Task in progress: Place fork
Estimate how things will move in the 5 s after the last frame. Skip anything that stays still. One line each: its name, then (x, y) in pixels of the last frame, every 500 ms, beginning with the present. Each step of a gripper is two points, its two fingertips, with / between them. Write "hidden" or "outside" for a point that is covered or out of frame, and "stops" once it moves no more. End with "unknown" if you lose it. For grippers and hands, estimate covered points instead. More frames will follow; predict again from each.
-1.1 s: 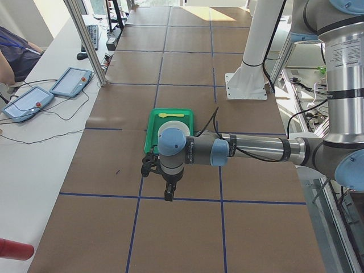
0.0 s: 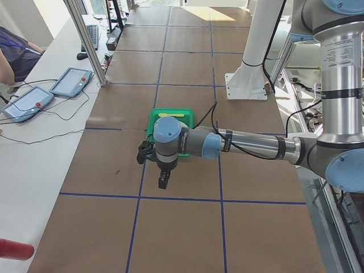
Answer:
pale green plastic fork: hidden hidden hidden (173, 138) (173, 138) (173, 138) (171, 137) (168, 135) (165, 136) (167, 145) (168, 151)
black gripper: (162, 188)/(163, 184) (165, 172)/(165, 167) (167, 155)/(168, 151) (170, 143)/(171, 139) (173, 143)/(174, 138) (176, 141)/(176, 138) (175, 139)/(175, 137) (172, 138)/(172, 136) (170, 139)/(170, 137) (171, 148)/(171, 145) (172, 157)/(172, 154)

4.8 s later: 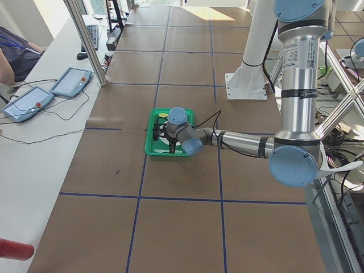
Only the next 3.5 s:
black gripper: (172, 153)/(172, 151) (171, 165)/(172, 161) (168, 179)/(168, 174) (159, 198)/(160, 193) (165, 202)/(165, 196) (164, 203)/(165, 198) (163, 205)/(164, 200) (162, 206)/(163, 201)

